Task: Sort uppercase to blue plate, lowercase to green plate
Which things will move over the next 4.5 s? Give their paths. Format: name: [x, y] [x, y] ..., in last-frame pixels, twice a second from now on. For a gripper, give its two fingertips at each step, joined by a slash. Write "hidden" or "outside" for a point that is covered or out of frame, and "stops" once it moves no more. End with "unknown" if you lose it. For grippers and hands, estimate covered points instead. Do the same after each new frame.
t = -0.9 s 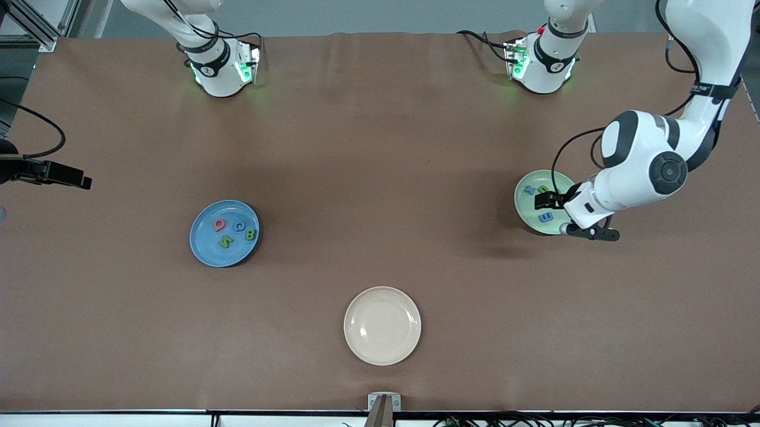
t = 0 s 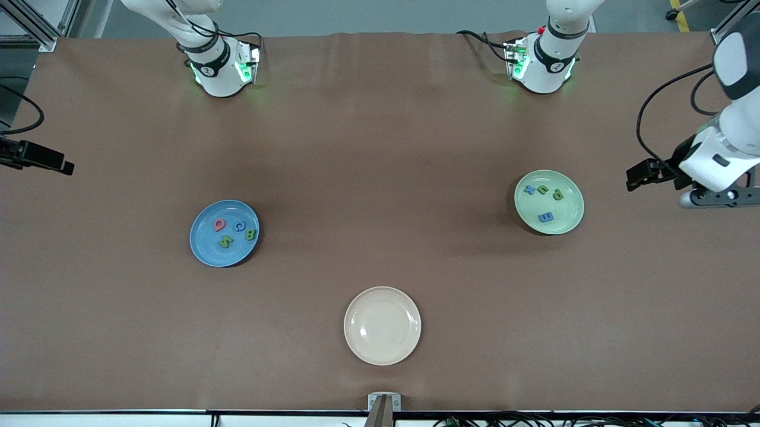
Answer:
robot's left gripper: [629, 188]/[673, 187] [650, 165]/[698, 164] [657, 151]/[707, 150] [649, 149]/[700, 150] [642, 146]/[692, 148] [647, 147]/[697, 148] [645, 147]/[696, 148] [646, 147]/[696, 148] [650, 142]/[701, 144] [650, 144]/[702, 145]
robot's right gripper: [26, 165]/[72, 170] [23, 163]/[70, 168] [25, 164]/[71, 169] [25, 165]/[71, 169] [24, 167]/[70, 171] [20, 164]/[66, 169] [11, 157]/[59, 161] stops

